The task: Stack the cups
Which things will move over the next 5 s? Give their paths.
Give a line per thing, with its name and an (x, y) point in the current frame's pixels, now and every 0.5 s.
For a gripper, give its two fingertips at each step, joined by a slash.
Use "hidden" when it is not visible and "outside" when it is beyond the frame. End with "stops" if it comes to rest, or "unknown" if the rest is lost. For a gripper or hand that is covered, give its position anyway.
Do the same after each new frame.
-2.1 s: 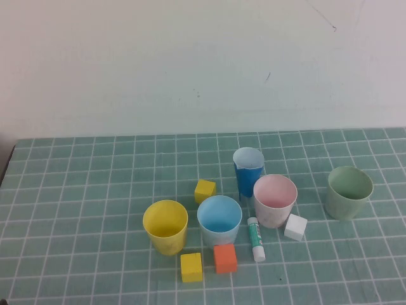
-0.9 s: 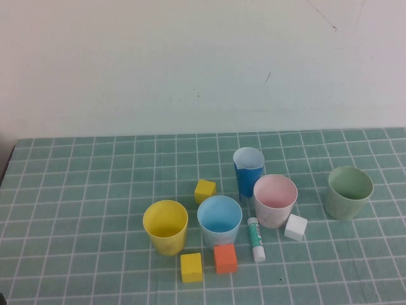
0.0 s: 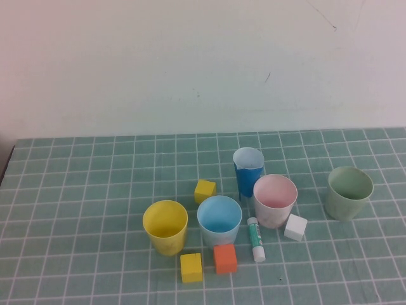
yellow cup: (166, 227) (166, 227) (166, 227) (166, 227) (166, 227) (166, 225) (169, 214) (188, 208) (206, 202) (223, 213) (220, 214)
robot's left gripper: outside outside (28, 176)/(29, 176) (111, 202)/(135, 199) (129, 214)/(152, 219) (142, 226)/(154, 228) (156, 188)/(157, 188) (205, 188)/(205, 188) (199, 189)/(200, 190) (185, 171)/(198, 179) (103, 42)/(103, 42)

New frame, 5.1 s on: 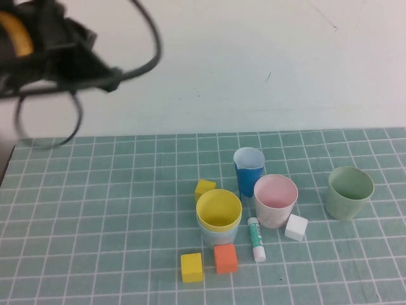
green cup: (349, 193) (349, 193) (346, 189) (331, 179) (283, 155) (274, 154) (280, 154) (285, 174) (275, 191) (274, 194) (279, 157)
pink cup: (275, 200) (275, 200) (275, 200) (275, 200) (275, 200) (275, 200) (275, 200) (275, 200) (273, 200) (274, 200) (275, 164)
robot's left gripper: (90, 42)/(90, 42) (54, 184)/(55, 184) (36, 223)/(36, 223) (41, 235)/(41, 235) (43, 228)/(43, 228) (45, 227)/(45, 227) (45, 227)/(45, 227) (50, 226)/(50, 226) stops
robot's right gripper: outside (376, 183)/(400, 166) (350, 189)/(367, 180) (351, 163)/(352, 162) (288, 140)/(289, 139) (286, 145)/(286, 144) (289, 140)/(289, 140) (294, 160)/(295, 159) (292, 167)/(294, 164) (283, 178)/(293, 165) (288, 189)/(289, 187)

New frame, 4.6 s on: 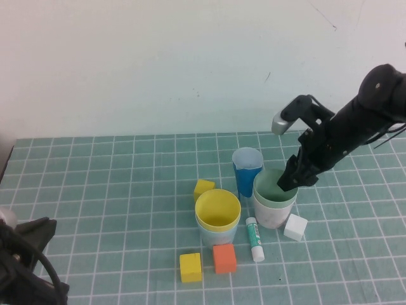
green cup: (275, 194) (280, 148) (258, 143) (223, 184) (224, 198) (219, 203) stops
pink cup: (274, 200) (275, 155) (253, 152) (220, 193) (222, 204) (218, 208) stops
robot's left gripper: (51, 226)/(51, 226) (49, 229)/(49, 229) (45, 227)/(45, 227) (38, 228)/(38, 228) (38, 228)/(38, 228) (33, 222)/(34, 222) (7, 239)/(8, 239) (3, 245)/(3, 245) (4, 249)/(4, 249) (4, 251)/(4, 251) outside
robot's right gripper: (282, 185)/(292, 173) (293, 180)/(294, 179) (246, 117)/(247, 116) (227, 174)/(228, 172) (219, 164)/(225, 150) (304, 34)/(305, 33) outside outside outside outside outside

